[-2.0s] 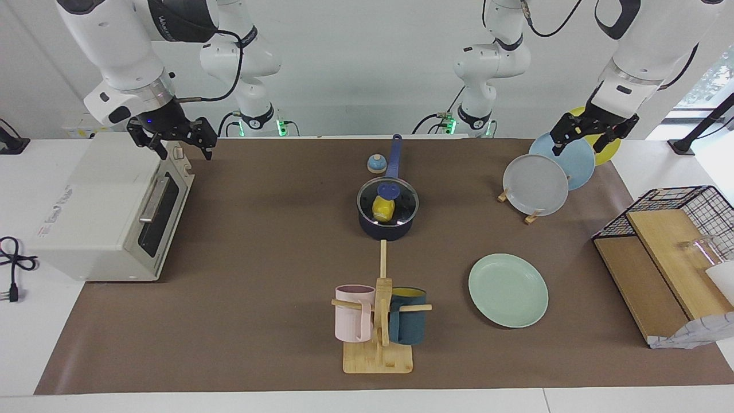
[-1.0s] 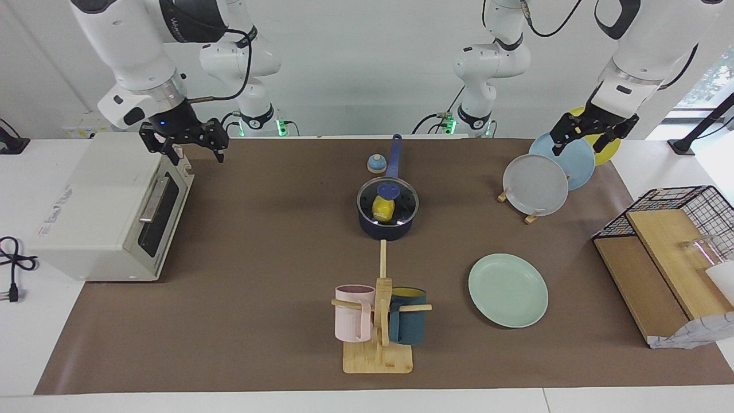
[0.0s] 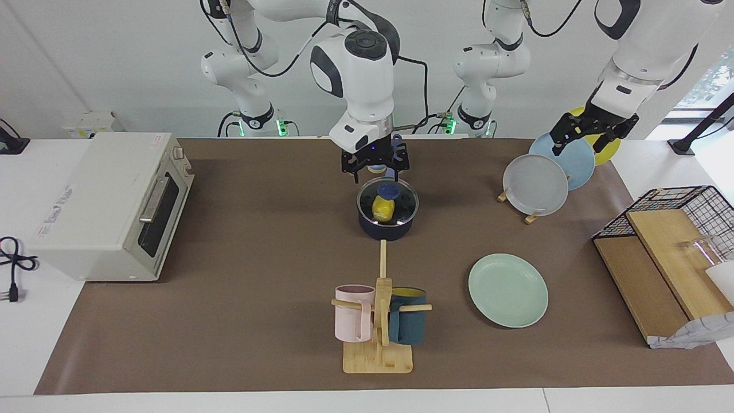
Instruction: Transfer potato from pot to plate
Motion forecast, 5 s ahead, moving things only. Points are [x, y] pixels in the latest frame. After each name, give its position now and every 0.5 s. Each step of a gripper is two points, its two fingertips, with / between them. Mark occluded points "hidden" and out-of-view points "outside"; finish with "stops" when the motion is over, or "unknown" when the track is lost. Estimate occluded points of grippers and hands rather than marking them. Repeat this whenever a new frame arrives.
glass lid with blue knob: [388, 201] [388, 201] [388, 201] [388, 201] [388, 201] [368, 208] [315, 227] [239, 245] [242, 242] stops
robot's left gripper: [558, 152]/[596, 149] [555, 152]/[593, 149] [556, 153]/[594, 150] [557, 154]/[595, 151] [557, 154]/[595, 151] [557, 154]/[595, 151] [513, 156]/[551, 155] [395, 183]/[427, 179] [366, 209]/[394, 202] stops
robot's right gripper: [357, 181]/[393, 180] [374, 196]/[408, 193] [377, 200]/[409, 198] [374, 196]/[404, 194] [377, 195]/[399, 193] [372, 195]/[394, 194] [302, 219]/[327, 215] [225, 240]/[249, 234] [228, 236]/[250, 231] [231, 237]/[253, 231] [222, 236]/[255, 229]

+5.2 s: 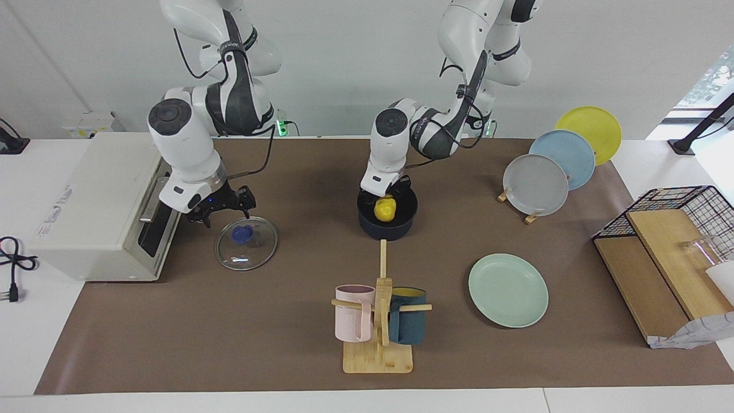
yellow potato: [385, 209] [391, 210] [433, 218] [497, 252] [523, 297] [512, 295] [504, 294] stops
robot's left gripper: [370, 207]/[394, 201] [375, 209]/[393, 204] [405, 204]/[426, 198] [506, 247]/[527, 241] [511, 292]/[531, 288] [504, 288]/[532, 283] [541, 234]/[576, 228] [552, 141]/[591, 138] [538, 145]/[575, 142] [544, 149]/[582, 146] [542, 151]/[581, 148]
robot's right gripper: [212, 226]/[247, 218] [179, 184]/[220, 178] [173, 162]/[216, 159] [165, 152]/[208, 150] [161, 152]/[203, 151] [159, 155]/[202, 154] [163, 156]/[206, 154] stops

